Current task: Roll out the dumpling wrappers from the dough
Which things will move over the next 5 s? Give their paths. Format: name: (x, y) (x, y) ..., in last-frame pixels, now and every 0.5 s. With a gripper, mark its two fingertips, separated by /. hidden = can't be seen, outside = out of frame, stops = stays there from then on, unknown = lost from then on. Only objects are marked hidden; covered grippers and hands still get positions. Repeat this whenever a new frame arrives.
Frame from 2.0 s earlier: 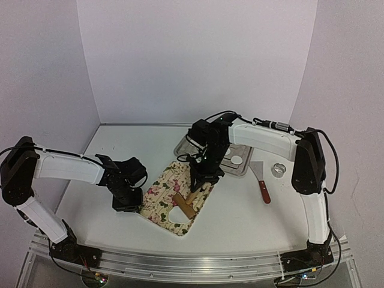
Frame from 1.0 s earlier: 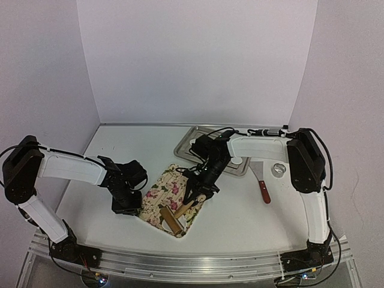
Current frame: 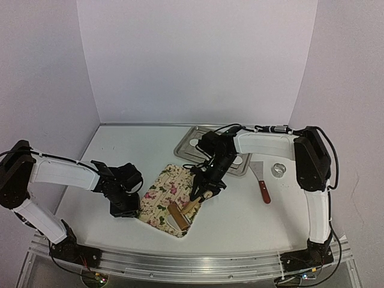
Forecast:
wooden dough roller: (188, 208) (191, 201) (195, 198) (199, 195) (201, 192) (201, 193) (195, 195) (186, 200) (195, 197) (203, 194) (195, 198)
floral cutting board: (172, 200) (172, 197) (174, 195) (176, 194) stops
white dough sheet: (178, 221) (181, 215) (185, 212) (188, 209) (191, 206) (190, 206) (186, 208) (182, 209) (188, 209) stops
left gripper: (137, 217)/(139, 212) (138, 215)/(140, 211) (142, 210)/(144, 206) (145, 205)/(148, 202) (148, 202)/(151, 199) (149, 206)/(151, 202) stops
right gripper: (191, 200)/(199, 201) (195, 193)/(202, 194) (199, 190)/(206, 191) (202, 187)/(209, 188) (205, 184)/(212, 185) (204, 185)/(211, 186) (198, 187)/(205, 189) (188, 192)/(196, 193) (198, 190)/(206, 191) (206, 187)/(214, 188) (197, 190)/(205, 191)

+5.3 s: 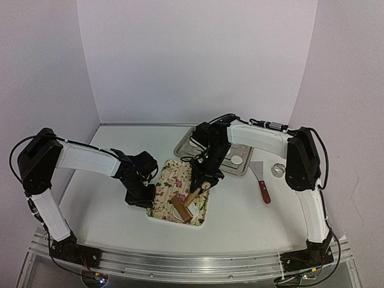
wooden dough roller: (190, 200) (198, 197) (204, 195) (196, 198) (200, 197) (205, 194) (208, 188) (225, 178) (235, 190) (238, 199) (240, 202)
white dough sheet: (185, 211) (188, 211) (191, 211) (189, 212) (190, 212) (192, 211) (194, 205) (188, 208) (186, 210) stops
left gripper: (151, 208)/(152, 203) (152, 208)/(153, 204) (152, 208)/(154, 204) (152, 208)/(154, 204) (153, 208)/(155, 204) (154, 208)/(155, 203) (155, 205)/(156, 202) (149, 205)/(151, 201) (148, 200)/(151, 198) (148, 196)/(152, 193) (147, 194)/(151, 191)
right gripper: (191, 192)/(199, 193) (201, 189)/(209, 191) (207, 188)/(214, 189) (197, 191)/(205, 191) (202, 190)/(209, 190) (208, 186)/(216, 187) (210, 180)/(218, 181) (227, 171)/(235, 173) (238, 183)/(245, 185) (242, 191)/(250, 194) (247, 192)/(261, 194)

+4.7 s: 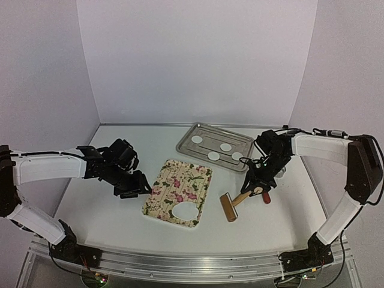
wooden dough roller: (238, 200) (242, 203) (230, 209) stops
metal ring cutter: (278, 170) (278, 170) (278, 170) (278, 170) (278, 170) (278, 170) (281, 162) (243, 176) (198, 199) (184, 205) (184, 206)
left gripper: (148, 194)/(152, 191) (146, 194)/(151, 191) (150, 185)/(154, 183) (149, 179)/(153, 177) (151, 170)/(155, 167) (154, 166)/(158, 164) (158, 163)/(162, 160) (174, 172)/(177, 170) (167, 182)/(170, 179) (167, 188)/(170, 185) (170, 191)/(173, 189)
right gripper: (242, 192)/(250, 195) (250, 192)/(268, 193) (259, 176)/(278, 176) (275, 167)/(290, 171) (282, 166)/(290, 170) (282, 169)/(284, 172) (286, 161)/(288, 163) (248, 174)/(251, 176) (203, 195)/(206, 197) (189, 201)/(192, 202) (190, 202)/(193, 204)

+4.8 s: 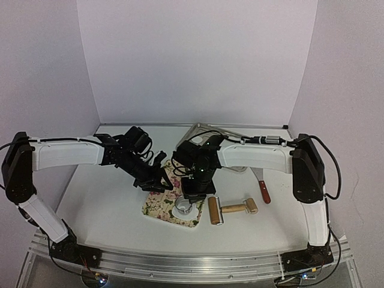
left gripper: (170, 190)/(173, 188) (171, 193)/(174, 191) (174, 198)/(177, 196) (176, 205)/(179, 202) (177, 207)/(180, 204) (177, 209)/(180, 206) (177, 209)/(180, 206) (178, 209)/(181, 206) (180, 208)/(183, 205) (179, 206)/(182, 203) (175, 204)/(178, 201)

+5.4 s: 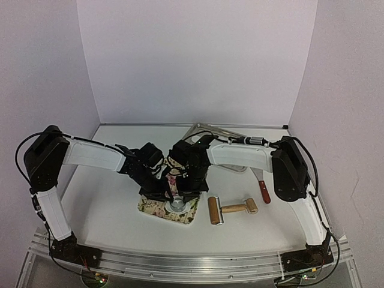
white dough sheet: (178, 206) (178, 206) (178, 205) (178, 205) (178, 205) (181, 204) (183, 203) (184, 203) (185, 203) stops
metal ring cutter: (178, 204) (177, 204) (177, 204) (177, 203) (177, 203) (180, 203) (182, 202) (184, 201) (185, 201) stops
left gripper: (170, 202)/(173, 199) (167, 204)/(170, 201) (164, 206)/(167, 203) (164, 205)/(167, 202) (165, 202)/(168, 199) (169, 206)/(172, 202) (174, 209)/(177, 206) (171, 210)/(174, 207) (172, 208)/(176, 205) (176, 206)/(180, 203) (177, 204)/(180, 201)
right gripper: (183, 200)/(186, 202) (183, 200)/(186, 201) (183, 199)/(186, 201) (183, 199)/(186, 201) (183, 199)/(186, 201) (185, 198)/(188, 200) (188, 197)/(191, 199) (189, 196)/(192, 198) (190, 196)/(193, 198) stops

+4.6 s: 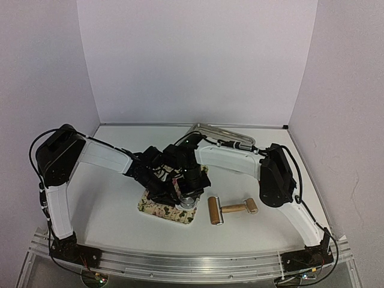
white dough sheet: (187, 203) (188, 202) (185, 203) (184, 203) (184, 203) (183, 203) (179, 202) stops
metal ring cutter: (187, 201) (188, 201) (185, 202) (185, 202) (185, 202) (183, 201) (178, 199) (177, 193) (182, 183) (187, 170) (186, 170)
left gripper: (176, 206)/(180, 203) (177, 204)/(181, 201) (173, 204)/(177, 201) (174, 197)/(177, 194) (173, 191)/(176, 189) (162, 190)/(166, 187) (152, 190)/(156, 187) (155, 192)/(159, 189) (163, 183)/(167, 180) (176, 164)/(180, 162) (182, 169)/(185, 167)
right gripper: (193, 196)/(196, 198) (193, 196)/(196, 197) (190, 197)/(193, 199) (190, 197)/(193, 199) (190, 197)/(193, 199) (188, 197)/(191, 198) (183, 194)/(186, 195) (183, 189)/(186, 190) (187, 179)/(190, 181) (192, 166)/(195, 168) (191, 166)/(194, 167)

